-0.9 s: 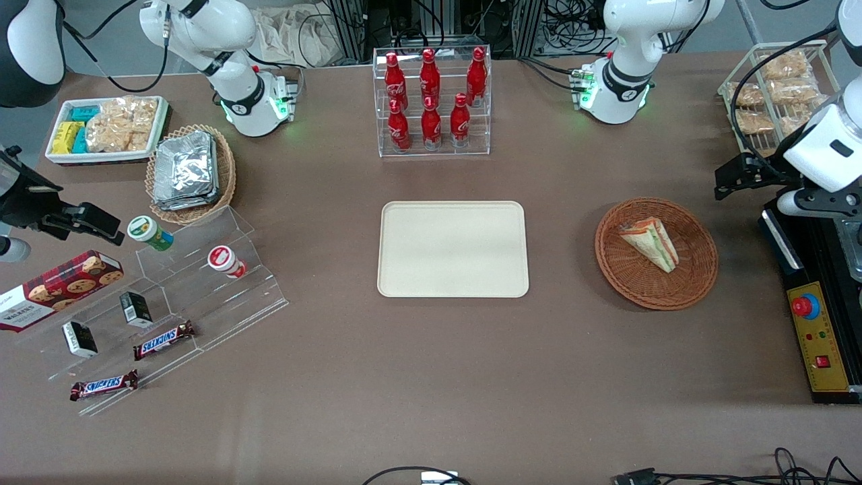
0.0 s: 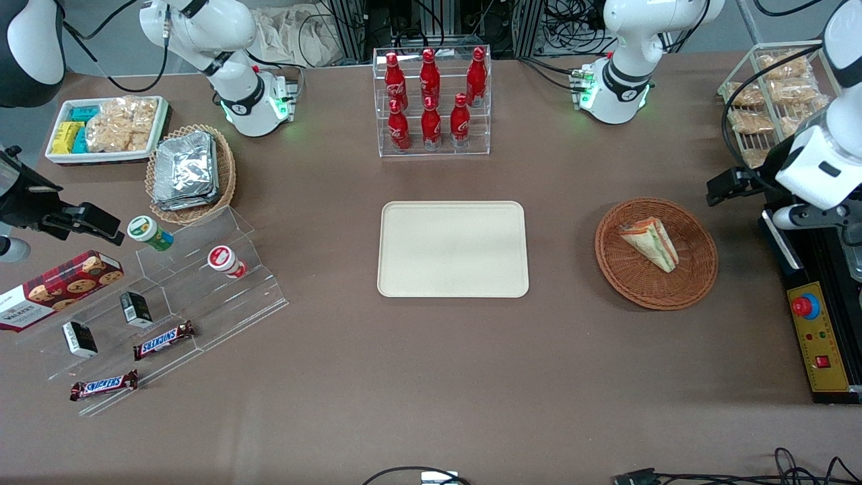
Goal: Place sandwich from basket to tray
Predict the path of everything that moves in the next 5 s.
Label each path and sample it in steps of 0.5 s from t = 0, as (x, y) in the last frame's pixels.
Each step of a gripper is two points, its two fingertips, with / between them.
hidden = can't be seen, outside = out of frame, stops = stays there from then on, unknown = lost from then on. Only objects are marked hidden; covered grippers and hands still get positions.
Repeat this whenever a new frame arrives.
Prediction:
wrapped triangular sandwich: (651, 244) (651, 244) (651, 244) (651, 244) (651, 244) (651, 244) (651, 244) (658, 245) (672, 243) (642, 241) (580, 239)
gripper: (710, 202)/(764, 198) (685, 232)/(728, 219) (666, 244)/(701, 227) (659, 246)/(688, 228) (648, 249)/(674, 230) (641, 249)/(666, 231) (639, 248)/(658, 234) (650, 245)/(656, 240) (667, 236)/(673, 235) (636, 232)/(644, 232) (576, 225)/(584, 226)

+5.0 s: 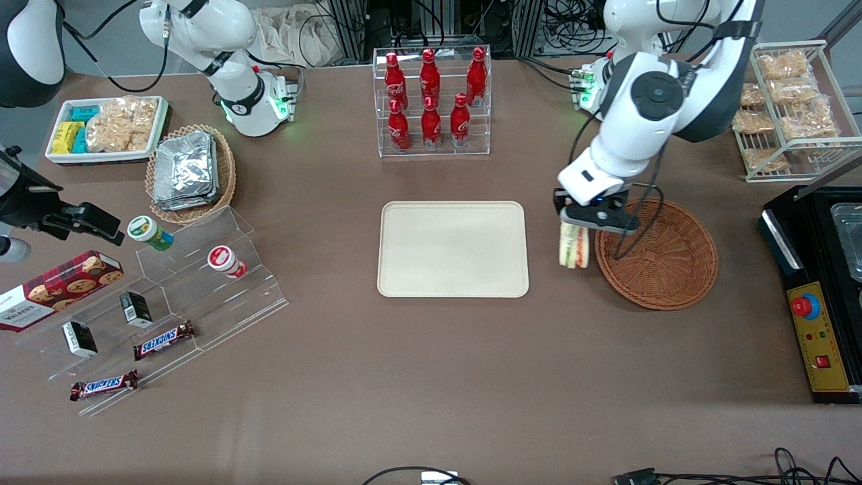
wrapped triangular sandwich: (575, 238) (527, 237) (513, 239) (499, 241) (493, 242) stops
gripper: (571, 224)/(578, 226) (524, 225)/(531, 226) (507, 230)/(513, 231) (493, 233)/(499, 234) (489, 236)/(495, 238) (481, 235)/(502, 239) (482, 246)/(518, 250) (518, 273)/(558, 267) (544, 288)/(585, 276) (569, 290)/(611, 277) (641, 257)/(690, 250)

